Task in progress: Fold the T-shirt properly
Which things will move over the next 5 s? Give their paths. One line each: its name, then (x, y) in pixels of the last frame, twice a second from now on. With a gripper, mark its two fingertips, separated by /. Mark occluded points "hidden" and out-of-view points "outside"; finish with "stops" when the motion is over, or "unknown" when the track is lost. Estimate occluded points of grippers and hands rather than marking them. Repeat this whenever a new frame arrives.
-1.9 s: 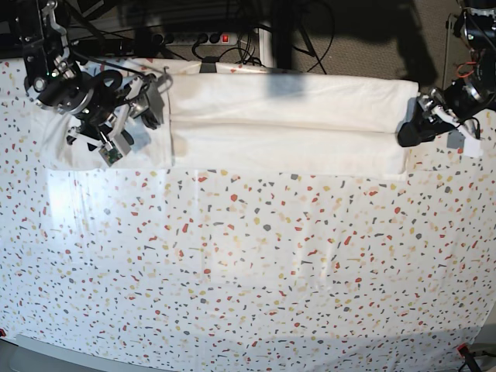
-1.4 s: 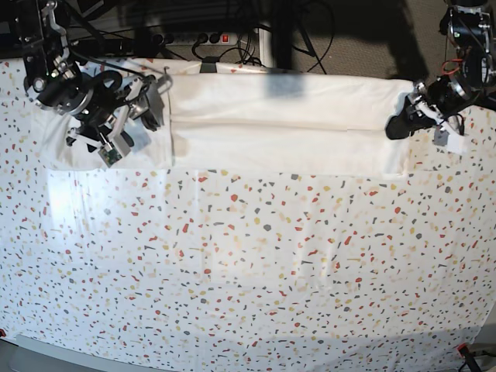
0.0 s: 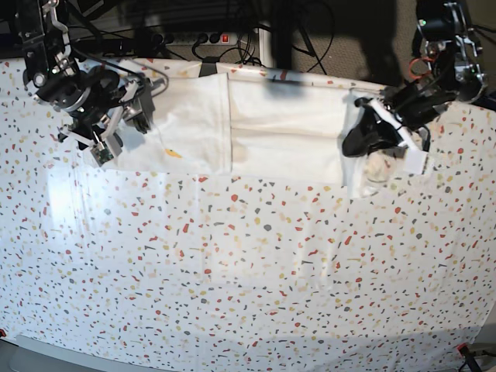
white T-shirt: (246, 129) (235, 129) (223, 129) (219, 129) (219, 129) (219, 129) (219, 129) (205, 131) (217, 137) (234, 139) (240, 140)
robot's left gripper: (346, 150)/(344, 149) (275, 137)/(273, 136) (260, 151)/(241, 139) (304, 165)/(284, 153) (327, 172)/(306, 162) (327, 172)/(307, 162) (327, 172)/(306, 162) (337, 168)/(317, 157) (341, 139)/(322, 129) (310, 134)/(292, 122) (306, 133)/(288, 120)
robot's right gripper: (154, 136)/(131, 151) (154, 135)/(131, 151) (154, 135)/(131, 151) (119, 139)/(96, 151) (81, 139)/(63, 143) (95, 132)/(82, 130) (102, 124)/(100, 123) (60, 153)/(59, 153) (128, 177)/(126, 177) (235, 171)/(233, 172) (306, 158)/(304, 160)

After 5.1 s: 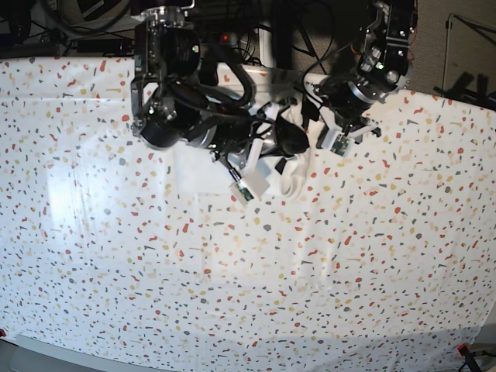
white T-shirt: (241, 140) (245, 139) (245, 139) (245, 139) (242, 152) (240, 168) (250, 178) (257, 184) stops
robot's left gripper: (306, 133)/(288, 120) (365, 159)/(345, 147) (337, 148)/(323, 139) (270, 90)/(260, 84) (269, 117)/(260, 113) (299, 178)/(290, 173) (305, 210)/(296, 206) (323, 200)/(313, 195) (377, 96)/(367, 91) (381, 3)/(373, 0) outside
robot's right gripper: (309, 157)/(306, 159) (327, 155)/(310, 172) (229, 193)/(224, 196) (196, 193)/(195, 194) (191, 166)/(191, 167) (214, 136)/(213, 137) (249, 141)/(248, 141) (170, 163)/(168, 163) (109, 68)/(108, 69) outside outside

